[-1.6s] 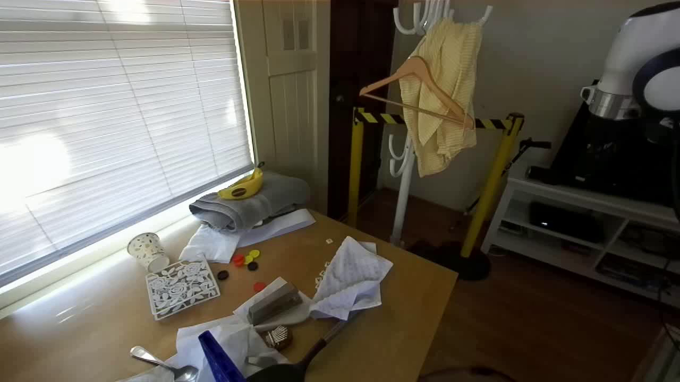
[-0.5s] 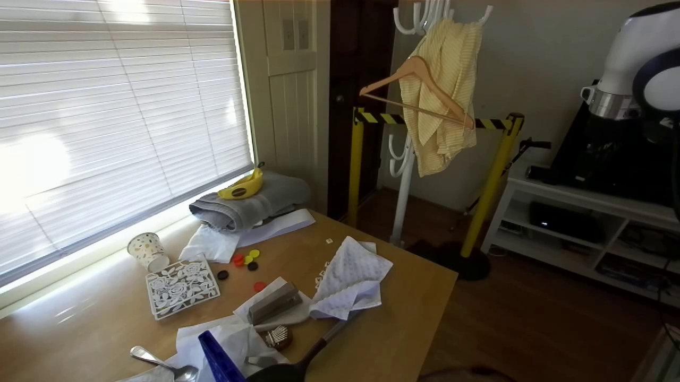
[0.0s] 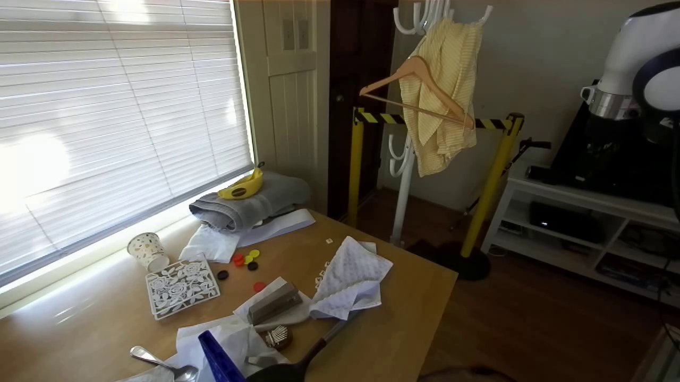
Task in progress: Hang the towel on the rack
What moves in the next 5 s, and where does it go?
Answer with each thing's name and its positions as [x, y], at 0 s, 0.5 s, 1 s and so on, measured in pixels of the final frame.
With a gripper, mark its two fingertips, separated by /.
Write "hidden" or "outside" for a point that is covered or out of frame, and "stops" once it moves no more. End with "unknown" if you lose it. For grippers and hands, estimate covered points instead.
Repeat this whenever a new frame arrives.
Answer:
gripper: [597, 169]/[579, 185] [592, 169]/[573, 185] [521, 183]/[499, 193] [472, 206]/[452, 216] [462, 204]/[443, 211] [432, 223]/[415, 226] [423, 253]/[407, 255] [408, 255]/[393, 257] [399, 256]/[384, 259] stops

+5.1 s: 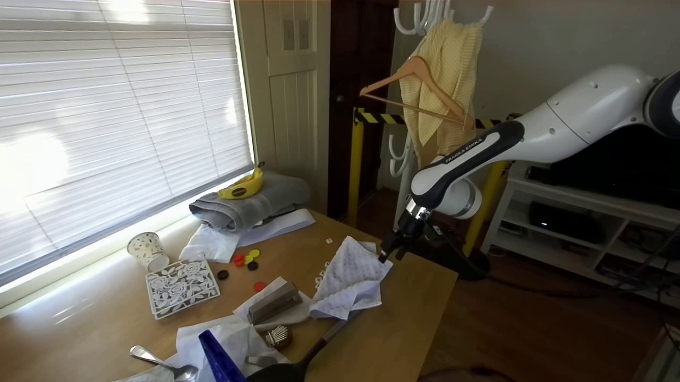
white towel: [350, 279] [350, 279] [350, 279] [350, 279] [350, 278] [352, 275] [354, 270] [362, 249] [370, 226] [365, 180] [359, 131]
gripper: [398, 259]/[382, 262] [394, 260]/[378, 263] [390, 262]/[374, 264] [385, 265]/[373, 267] [381, 267]/[378, 268] [380, 258]/[379, 258] [374, 243]/[374, 243] [372, 199]/[371, 200] [378, 189]/[377, 190] [373, 138]/[372, 138] [369, 72]/[368, 73]

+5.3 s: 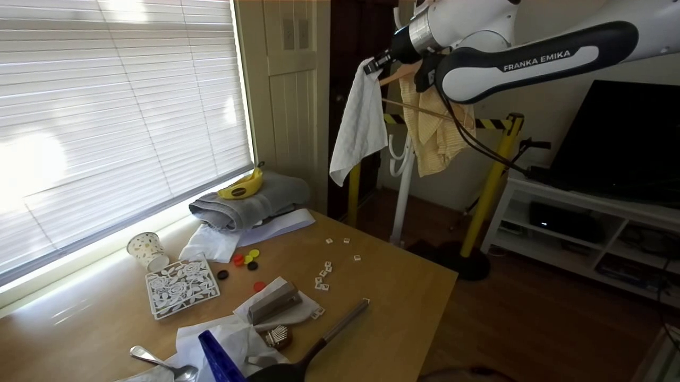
white towel: [359, 121] [365, 92] [378, 59] [389, 37] [396, 36] stops
gripper: [367, 69]/[366, 70] [373, 49]/[372, 50] outside outside outside outside outside [464, 14]/[463, 14] [443, 38]/[441, 38] [431, 50]/[430, 50] [430, 56]/[428, 57]

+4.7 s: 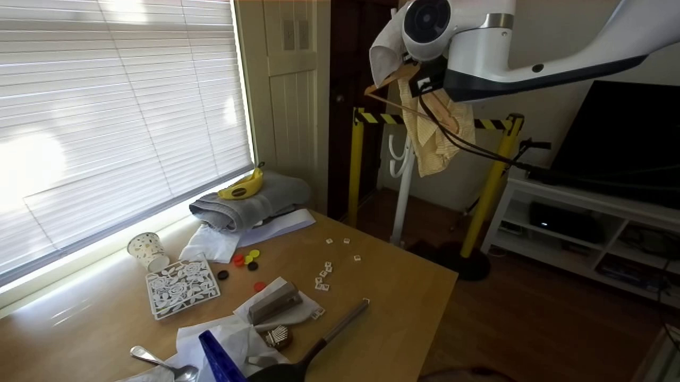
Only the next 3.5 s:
white towel: [399, 38] [399, 36] [399, 33] [401, 32] [406, 31] [411, 30] stops
gripper: [430, 53]/[428, 54] [430, 59]/[428, 59] [429, 63]/[428, 64] [432, 64]/[425, 68] [425, 64]/[405, 76] [399, 68]/[374, 87] [376, 75]/[354, 93] [350, 90]/[328, 100]

